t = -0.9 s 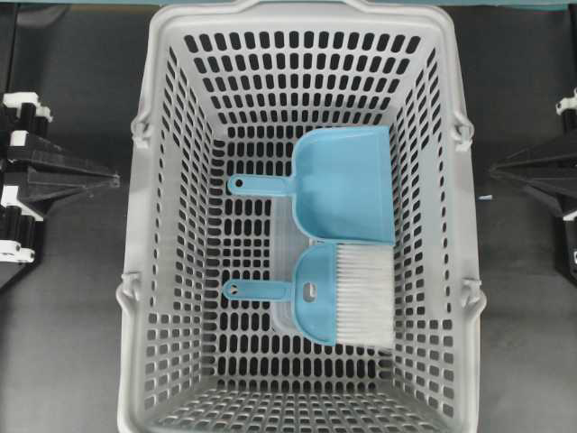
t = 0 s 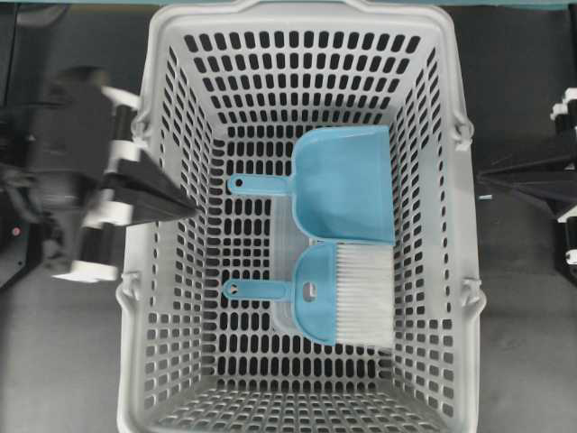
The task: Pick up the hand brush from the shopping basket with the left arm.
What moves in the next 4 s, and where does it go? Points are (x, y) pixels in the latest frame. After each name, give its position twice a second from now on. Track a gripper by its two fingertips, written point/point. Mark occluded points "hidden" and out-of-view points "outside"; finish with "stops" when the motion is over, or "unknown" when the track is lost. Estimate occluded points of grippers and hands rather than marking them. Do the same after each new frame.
robot's left gripper: (202, 210)/(201, 217) (249, 217)/(246, 243) (269, 232)/(264, 302) (269, 255)/(263, 322) (262, 263)/(258, 326) (261, 265)/(258, 326) (261, 285)/(260, 305) (264, 286)/(262, 307) (265, 279)/(262, 302)
robot's right gripper: (496, 189)/(495, 174) (500, 221)/(495, 149) (504, 219)/(499, 148) (504, 219)/(498, 149) stops

